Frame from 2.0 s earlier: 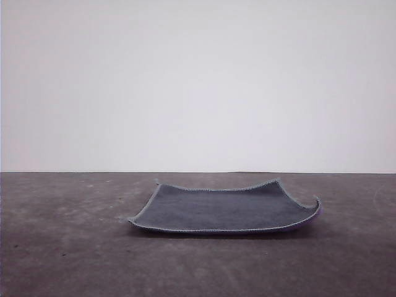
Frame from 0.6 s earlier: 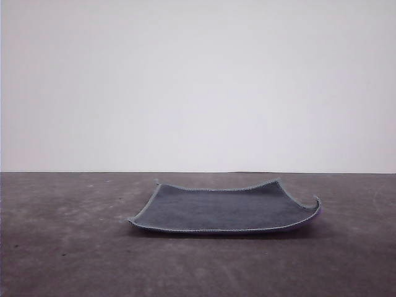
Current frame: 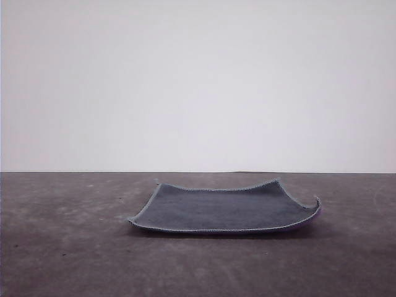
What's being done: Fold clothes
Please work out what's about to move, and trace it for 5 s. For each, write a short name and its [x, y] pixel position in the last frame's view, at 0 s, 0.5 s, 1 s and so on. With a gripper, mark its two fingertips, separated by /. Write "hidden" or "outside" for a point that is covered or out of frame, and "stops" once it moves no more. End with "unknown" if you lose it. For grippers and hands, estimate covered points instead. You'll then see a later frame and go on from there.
robot's left gripper: outside outside [22, 56]/[22, 56] [48, 87]/[66, 75] [70, 93]/[87, 79] [120, 152]/[135, 141] [147, 163]/[160, 152] [151, 191]/[165, 180] [169, 190]/[182, 179] [169, 189]/[182, 179] [178, 184]/[178, 184]
robot's right gripper: outside outside [336, 42]/[336, 42] [326, 72]/[350, 84] [329, 82]/[353, 92] [302, 132]/[323, 142] [269, 154]/[288, 165] [265, 172]/[284, 182] [257, 176]/[276, 187] [261, 188]/[271, 193] [265, 191]/[265, 191]

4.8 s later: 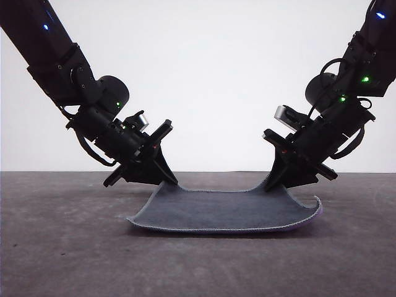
grey and purple cloth: [224, 209] [226, 203] [229, 198] [231, 192] [230, 192] [230, 194] [230, 202] [228, 216] stops
robot's left gripper: [176, 184]/[176, 184] [178, 188]/[178, 188] [171, 166]/[172, 166] [174, 170]/[174, 170] [166, 165]/[166, 165] [155, 172]/[155, 172] [149, 175]/[149, 174] [139, 184]/[165, 162] [119, 146]/[145, 131] [82, 111]/[111, 100] [60, 116]/[89, 105]
robot's right gripper: [265, 191]/[265, 191] [265, 190]/[265, 190] [268, 182]/[268, 182] [275, 149]/[275, 149] [278, 154]/[278, 154] [289, 158]/[289, 158] [299, 163]/[299, 163] [280, 149]/[306, 172] [298, 142]/[332, 167] [332, 57]/[368, 82] [349, 84]/[389, 109]

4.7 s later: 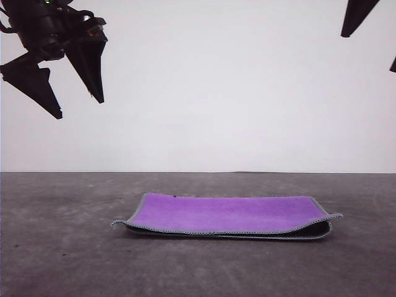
grey and purple cloth: [228, 216] [228, 216] [228, 216] [230, 216] [217, 215] [198, 207] [186, 203] [176, 202] [177, 204] [172, 207] [172, 207]
robot's left gripper: [68, 115]/[97, 104] [62, 115]/[90, 104] [62, 115]/[90, 104] [61, 115]/[90, 105] [61, 115]/[89, 105] [61, 115]/[89, 105] [61, 115]/[89, 105] [61, 115]/[89, 105] [62, 115]/[90, 104] [62, 115]/[90, 105] [74, 111]/[74, 110]
robot's right gripper: [348, 39]/[385, 66] [336, 135]/[378, 162] [307, 181]/[348, 215] [284, 198]/[304, 219] [289, 210]/[289, 210] [229, 181]/[229, 181] [196, 165]/[196, 165] [169, 170]/[169, 170] [170, 172]/[170, 172] [160, 159]/[179, 186] [197, 152]/[197, 152]

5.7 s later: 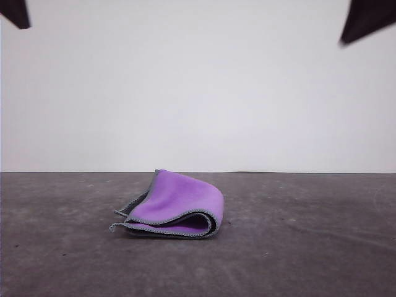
robot's left gripper: [23, 26]/[23, 26] outside outside outside outside outside stops
robot's right gripper: [340, 40]/[340, 40] outside outside outside outside outside outside outside outside outside outside

